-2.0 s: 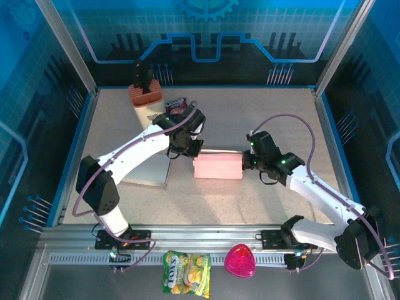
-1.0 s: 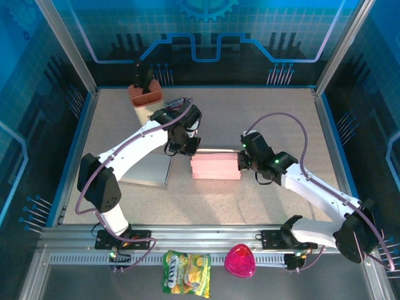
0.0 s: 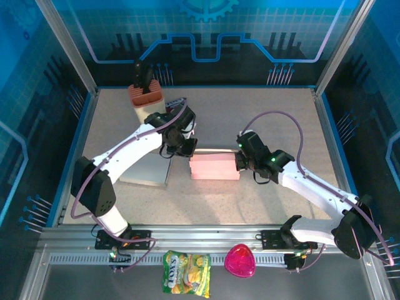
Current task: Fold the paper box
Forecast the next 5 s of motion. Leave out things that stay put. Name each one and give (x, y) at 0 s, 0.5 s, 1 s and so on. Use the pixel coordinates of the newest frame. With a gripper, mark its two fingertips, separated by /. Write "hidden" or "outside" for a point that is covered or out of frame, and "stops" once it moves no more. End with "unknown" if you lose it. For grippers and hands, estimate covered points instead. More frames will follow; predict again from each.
robot's left gripper: (190, 155)/(191, 155) (189, 157)/(189, 157) (189, 159)/(189, 159) (189, 160)/(189, 161) (189, 160)/(189, 160) (190, 161)/(191, 161) (192, 163)/(192, 163) (193, 166)/(194, 166) (190, 167)/(197, 170) (182, 162)/(194, 160) (190, 166)/(198, 162)
robot's right gripper: (242, 156)/(242, 156) (241, 156)/(242, 156) (242, 156)/(242, 156) (242, 157)/(242, 157) (239, 161)/(246, 160) (240, 160)/(252, 167) (239, 156)/(244, 172) (237, 154)/(238, 169) (236, 159)/(237, 166) stops

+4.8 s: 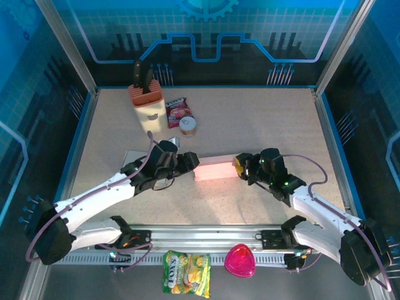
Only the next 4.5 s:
pink paper box: (217, 167) (217, 167) (217, 167) (222, 168) (226, 170) (221, 163) stops
robot's left gripper: (189, 164)/(197, 160) (190, 166)/(196, 163) (193, 166)/(195, 164) (198, 168)/(198, 168) (201, 173)/(201, 173) (196, 189)/(198, 189) (166, 165)/(184, 160) (118, 157)/(142, 151) (123, 152)/(145, 150) (122, 142)/(143, 139)
robot's right gripper: (236, 159)/(236, 165) (236, 159)/(236, 165) (236, 160)/(237, 166) (242, 162)/(244, 171) (248, 169)/(253, 178) (248, 176)/(255, 183) (256, 161)/(275, 168) (265, 156)/(288, 157) (262, 147)/(284, 146) (267, 144)/(288, 144)

